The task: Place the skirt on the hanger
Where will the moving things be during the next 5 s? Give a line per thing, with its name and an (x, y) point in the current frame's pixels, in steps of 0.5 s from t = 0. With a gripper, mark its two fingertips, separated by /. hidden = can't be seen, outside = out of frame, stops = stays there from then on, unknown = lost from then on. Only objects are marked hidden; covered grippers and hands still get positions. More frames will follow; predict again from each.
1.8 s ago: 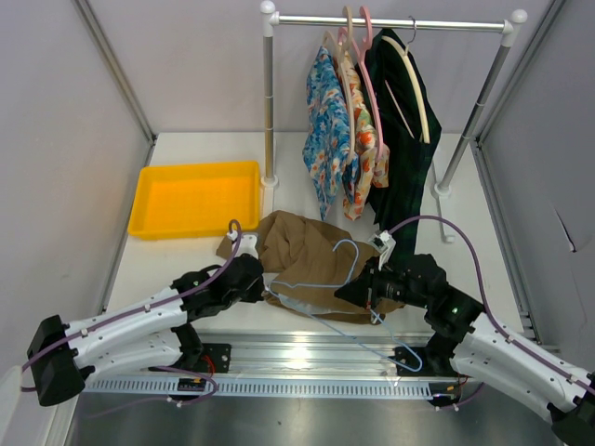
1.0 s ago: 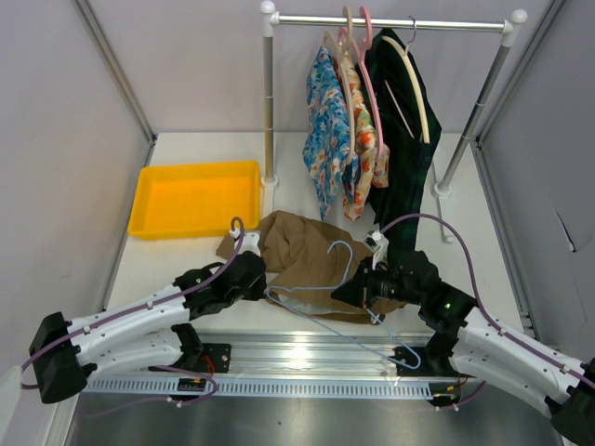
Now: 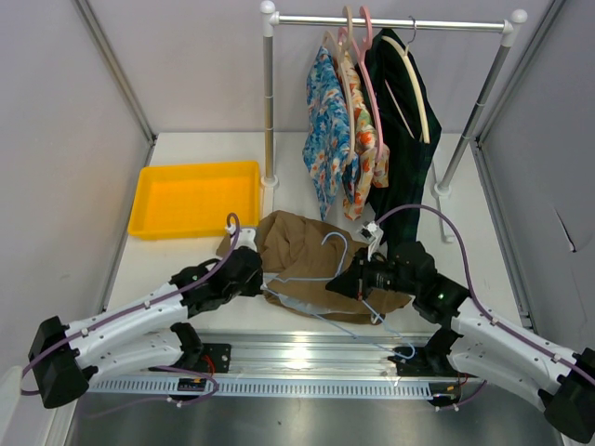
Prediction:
light blue wire hanger: (337, 303) (334, 296) (327, 287) (325, 286) (327, 291) (330, 297) (332, 299) (332, 297) (326, 284) (315, 262) (315, 250)
robot's left gripper: (261, 280)/(261, 280) (266, 273)/(266, 273) (276, 268)/(276, 268) (279, 269)/(279, 269) (271, 263)/(284, 268) (294, 266)/(307, 278) (311, 277)/(318, 287) (317, 286)/(317, 286) (312, 274)/(312, 274) (302, 254)/(302, 254) (296, 245)/(296, 245)
robot's right gripper: (326, 285)/(326, 285) (323, 279)/(323, 279) (314, 271)/(314, 271) (309, 270)/(309, 270) (314, 275)/(314, 275) (318, 279)/(318, 279) (324, 282)/(324, 282) (326, 282)/(326, 282) (330, 270)/(345, 264) (347, 262)/(364, 259) (367, 279)/(375, 279)

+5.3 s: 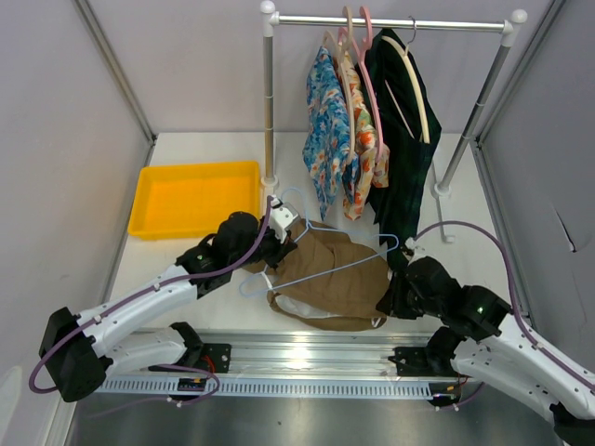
brown skirt with white lining: (321, 272) (321, 272) (321, 272) (321, 271) (322, 271) (323, 269) (322, 264) (319, 261) (318, 258) stops
robot's right gripper: (378, 306)/(382, 306) (381, 329)/(383, 329) (372, 321)/(379, 323) (375, 315)/(375, 315) (382, 306)/(382, 306) (392, 295)/(392, 295) (394, 276)/(394, 276) (395, 273)/(395, 273) (397, 272)/(397, 272) (397, 267)/(397, 267) (406, 253)/(416, 263)

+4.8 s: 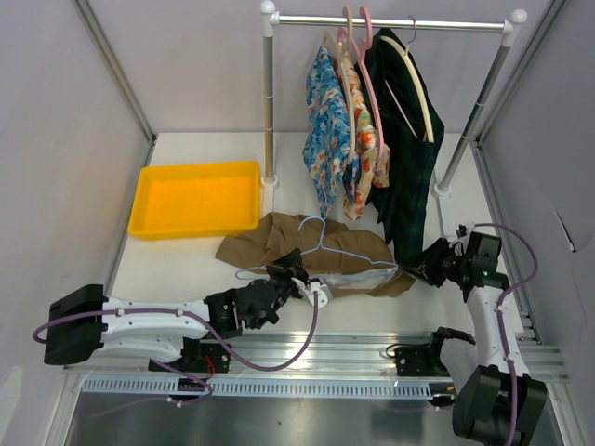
light blue wire hanger: (318, 258) (314, 263) (312, 266) (312, 268) (313, 280) (313, 278) (312, 276) (311, 275) (310, 275) (304, 266) (299, 258)
brown skirt with white lining: (317, 256) (315, 259) (314, 260) (313, 264) (312, 273) stops
robot's left gripper: (300, 250)/(300, 250) (298, 253)/(298, 253) (298, 259)/(298, 259) (300, 258)/(300, 258) (296, 255)/(298, 258) (292, 224)/(304, 240) (313, 246)/(320, 255) (323, 250)/(327, 256) (325, 251)/(326, 252) (320, 250)/(320, 250) (309, 233)/(309, 233)
robot's right gripper: (402, 263)/(405, 267) (387, 243)/(400, 249) (326, 266)/(341, 258) (326, 261)/(336, 254) (328, 264)/(328, 264) (336, 258)/(336, 258) (328, 263)/(328, 263) (328, 264)/(328, 264) (326, 265)/(326, 265) (330, 266)/(353, 255) (366, 282)/(374, 281)

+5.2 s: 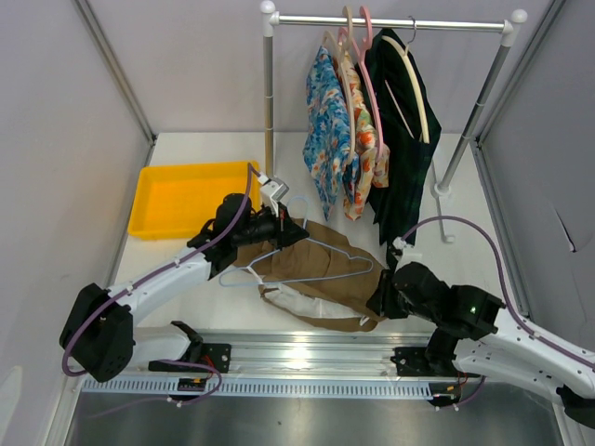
light blue wire hanger: (297, 255) (297, 255) (297, 255) (297, 255) (297, 255) (298, 255) (298, 255) (300, 257) (304, 264) (308, 268) (311, 269)
robot's left gripper: (308, 233)/(308, 233) (308, 233)/(308, 233) (307, 232)/(307, 232) (307, 232)/(307, 232) (307, 233)/(307, 233) (308, 234)/(308, 234) (308, 236)/(308, 236) (308, 231)/(308, 231) (310, 242)/(310, 242) (317, 253)/(317, 253) (322, 258)/(322, 258)
robot's right gripper: (368, 303)/(375, 303) (358, 335)/(367, 335) (361, 317)/(369, 319) (358, 318)/(366, 319) (358, 314)/(366, 316) (361, 312)/(365, 313) (369, 306)/(369, 306) (387, 293)/(387, 293) (388, 293)/(388, 293) (388, 290)/(388, 290) (388, 288)/(388, 288)

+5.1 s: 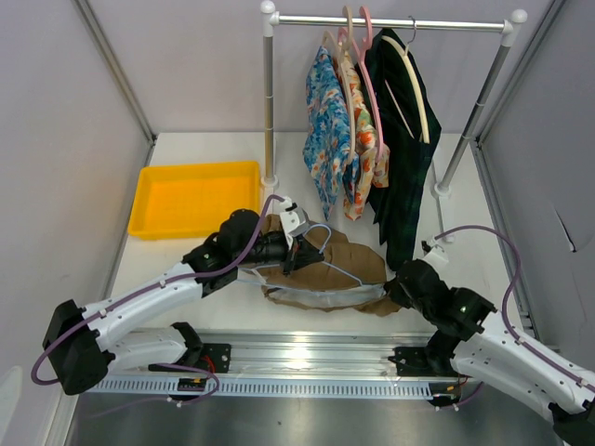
light blue wire hanger: (311, 269) (314, 267) (315, 264) (316, 263) (319, 267) (320, 271) (319, 268) (314, 263) (312, 256) (312, 249) (314, 245)
brown skirt with white lining: (316, 265) (319, 264) (323, 264) (324, 265) (327, 266) (331, 269) (335, 271) (339, 274) (343, 276) (348, 277) (353, 276)
robot's left gripper: (324, 257)/(324, 257) (329, 257)/(329, 257) (324, 249)/(324, 249) (325, 249)/(325, 249) (327, 255)/(327, 255) (331, 260)/(331, 260) (325, 252)/(325, 252) (319, 247)/(319, 247) (314, 234)/(314, 234) (314, 226)/(314, 226) (314, 217)/(314, 217)
robot's right gripper: (387, 285)/(387, 285) (388, 275)/(388, 275) (393, 270)/(393, 270) (397, 266)/(397, 266) (406, 264)/(406, 264) (406, 257)/(406, 257) (407, 246)/(407, 246) (407, 243)/(407, 243) (405, 241)/(405, 241) (402, 239)/(402, 239) (402, 229)/(402, 229)

